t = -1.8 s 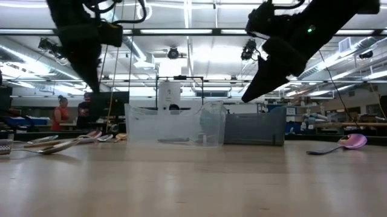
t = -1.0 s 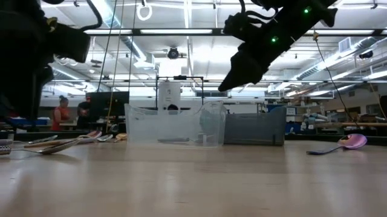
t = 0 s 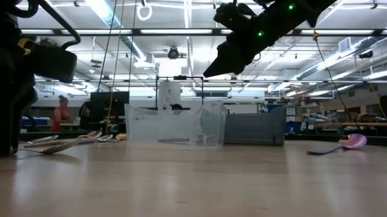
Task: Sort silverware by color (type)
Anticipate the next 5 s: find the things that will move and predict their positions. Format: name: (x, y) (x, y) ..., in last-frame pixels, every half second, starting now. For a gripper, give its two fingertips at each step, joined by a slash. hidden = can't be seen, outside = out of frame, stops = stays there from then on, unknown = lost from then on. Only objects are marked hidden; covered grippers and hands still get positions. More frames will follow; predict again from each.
gray-handled silver spoon: (21, 148) (22, 148) (39, 143) (78, 110) (118, 77) (145, 75) (165, 76) (172, 92) (178, 108) (182, 121) (183, 129)
robot's left gripper: (7, 156)/outside (13, 160)/(11, 161) (46, 145)/(44, 146) (79, 114)/(76, 115) (124, 78)/(121, 78) (149, 75)/(147, 76) (168, 76)/(167, 77) (189, 83)/(188, 83) (192, 104)/(190, 105) (185, 118)/(183, 120) (184, 130)/(181, 132)
robot's right gripper: (205, 74)/(209, 72) (205, 73)/(208, 71) (210, 75)/(213, 74) (223, 70)/(227, 68) (231, 74)/(234, 71) (241, 93)/(243, 95) (248, 90)/(249, 93) (251, 88)/(253, 91) (254, 86)/(256, 89) (255, 84)/(256, 87) (253, 82)/(255, 86)

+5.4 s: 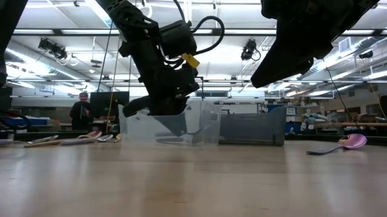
gray-handled silver spoon: (19, 142) (19, 142) (19, 142) (19, 142) (19, 142) (19, 142) (19, 142) (19, 142) (19, 142) (22, 141) (40, 126)
robot's left gripper: (185, 131)/(180, 134) (189, 109)/(182, 115) (176, 80)/(172, 84) (147, 83)/(146, 84) (119, 89)/(118, 90) (89, 107)/(86, 109) (63, 112)/(61, 113) (24, 127)/(27, 128) outside/(2, 146) outside (41, 125)/(42, 125)
robot's right gripper: (253, 82)/(255, 86) (249, 84)/(250, 87) (237, 90)/(238, 91) (236, 102)/(236, 103) (237, 106)/(236, 108) (236, 106)/(235, 107) (232, 102)/(231, 104) (230, 100)/(229, 102) (230, 100)/(229, 102) (229, 99)/(228, 101) (228, 97)/(228, 99)

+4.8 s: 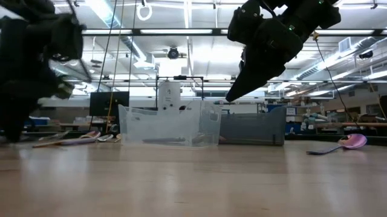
gray-handled silver spoon: (25, 139) (62, 107) (88, 82) (126, 74) (154, 82) (178, 94) (180, 109) (178, 125) (175, 138) stops
robot's left gripper: (13, 140)/(14, 141) (70, 105)/(71, 105) (94, 84)/(95, 83) (127, 75)/(127, 74) (162, 79)/(162, 78) (179, 97)/(177, 99) (179, 116)/(176, 118) (179, 126)/(174, 130) (185, 104)/(180, 113) (194, 63)/(195, 63) (195, 38)/(194, 35)
robot's right gripper: (228, 97)/(228, 100) (229, 96)/(229, 98) (233, 93)/(233, 97) (236, 91)/(236, 95) (247, 105)/(247, 108) (255, 107)/(256, 110) (261, 103)/(260, 107) (264, 102)/(263, 106) (264, 103)/(263, 107) (288, 126)/(286, 127) (327, 125)/(326, 124)

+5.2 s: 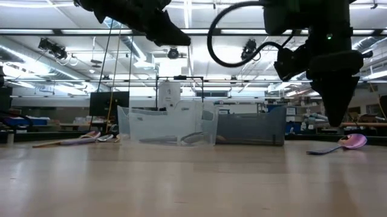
iridescent purple spoon: (341, 145) (341, 145) (341, 145) (342, 145) (339, 141) (305, 109) (251, 79) (216, 77) (194, 83) (172, 88) (170, 97)
robot's left gripper: (189, 43)/(189, 40) (184, 53)/(184, 51) (179, 61)/(179, 59) (169, 72)/(168, 69) (166, 81)/(164, 76) (163, 80)/(160, 75) (152, 81)/(148, 75) (138, 78)/(133, 71) (135, 75)/(132, 68) (126, 74)/(125, 66) (124, 58)/(122, 50)
robot's right gripper: (334, 126)/(334, 124) (348, 129)/(337, 127) (346, 146)/(331, 144) (345, 154)/(343, 154) (340, 145)/(340, 145) (308, 108)/(307, 108) (247, 74)/(247, 74) (208, 72)/(208, 72) (178, 77)/(178, 77) (168, 88)/(168, 88) (175, 102)/(175, 102)

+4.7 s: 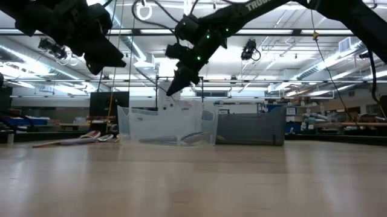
iridescent purple spoon: (163, 90) (175, 101) (181, 113) (184, 121) hidden hidden hidden hidden hidden hidden hidden
frosted white plastic bin: (164, 124) (169, 124) (173, 124) stops
robot's left gripper: (125, 65)/(122, 57) (125, 59)/(122, 51) (125, 59)/(122, 51) (125, 65)/(124, 59) (125, 92)/(127, 91) (135, 94)/(137, 94) (147, 94)/(149, 95) (160, 98)/(163, 98) (168, 102)/(170, 102) (167, 112)/(168, 112) (167, 118)/(168, 118)
robot's right gripper: (169, 93)/(169, 93) (177, 102)/(177, 102) (184, 107)/(183, 107) (185, 109)/(185, 108) (182, 96)/(182, 95) (180, 87)/(182, 88) (182, 62)/(183, 64) (193, 67)/(194, 69) (214, 110)/(213, 109) (227, 124)/(227, 122) (229, 89)/(229, 89)

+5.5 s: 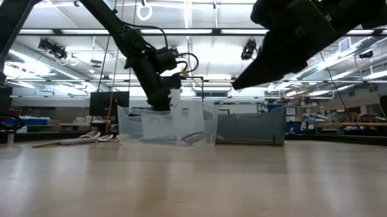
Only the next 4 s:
robot's left gripper: (171, 122)/(172, 122) (166, 131)/(166, 132) (166, 131)/(167, 131) (170, 121)/(170, 121) (184, 110)/(185, 110) (183, 114)/(184, 114) (180, 118)/(181, 118) (177, 122)/(177, 122) (174, 118)/(176, 119)
robot's right gripper: (234, 86)/(234, 87) (235, 88)/(235, 90) (241, 97)/(240, 98) stops

